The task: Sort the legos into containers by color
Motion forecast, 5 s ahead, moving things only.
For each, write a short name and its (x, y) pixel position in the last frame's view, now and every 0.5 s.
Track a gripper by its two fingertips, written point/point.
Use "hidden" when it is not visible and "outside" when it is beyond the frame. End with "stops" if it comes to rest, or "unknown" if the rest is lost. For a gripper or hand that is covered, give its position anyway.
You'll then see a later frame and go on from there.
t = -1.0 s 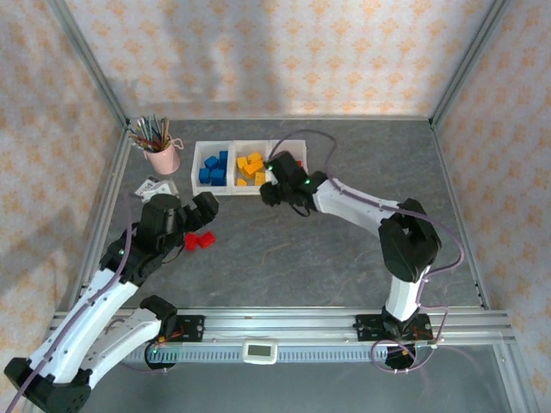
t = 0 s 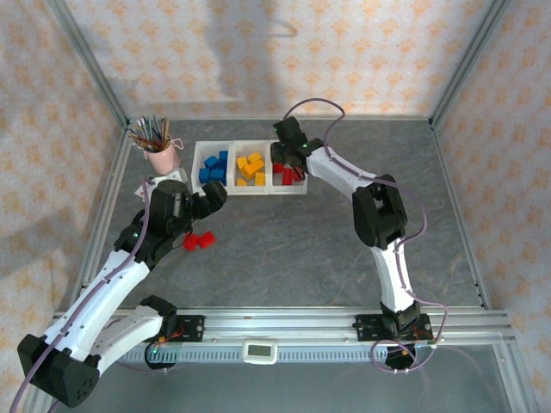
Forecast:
robot's left gripper: (193, 202)/(219, 188) (183, 205)/(209, 190) (161, 224)/(187, 204) (152, 234)/(178, 212) (151, 234)/(177, 213) (151, 234)/(177, 213) (156, 231)/(181, 210) (176, 217)/(202, 200) (184, 210)/(210, 195) (183, 209)/(209, 193) (173, 212)/(199, 195)
robot's right gripper: (277, 153)/(291, 152) (245, 185)/(264, 179) (217, 230)/(234, 217) (202, 246)/(220, 229) (200, 247)/(218, 232) (204, 242)/(215, 234) (220, 234)/(229, 229) (279, 176)/(289, 175) (281, 151)/(296, 151) (282, 153)/(301, 152) (247, 178)/(271, 175)

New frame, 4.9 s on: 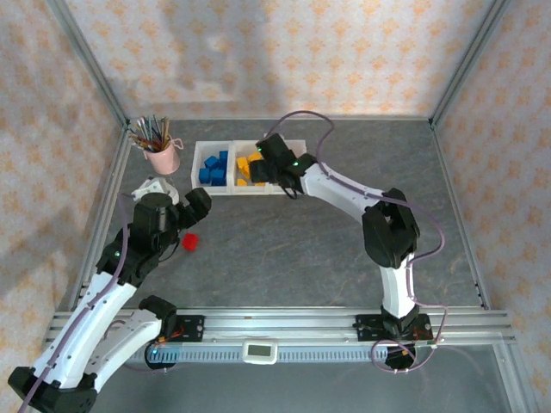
red lego brick: (189, 242) hidden hidden hidden hidden hidden hidden hidden (286, 164) stops
robot's left gripper: (176, 210)/(202, 194) (156, 222)/(182, 203) (136, 235)/(162, 212) (134, 240)/(158, 215) (135, 240)/(159, 216) (137, 236)/(161, 212) (168, 210)/(193, 192) (199, 193)/(224, 180) (201, 192)/(226, 180) (186, 192)/(213, 179) (140, 214)/(169, 197)
robot's right gripper: (257, 171)/(280, 168) (209, 211)/(234, 205) (185, 237)/(208, 227) (183, 248)/(202, 233) (186, 244)/(198, 233) (197, 243)/(207, 235) (251, 186)/(263, 183) (290, 146)/(302, 146) (284, 144)/(304, 143) (295, 132)/(326, 135) (382, 192)/(410, 207)

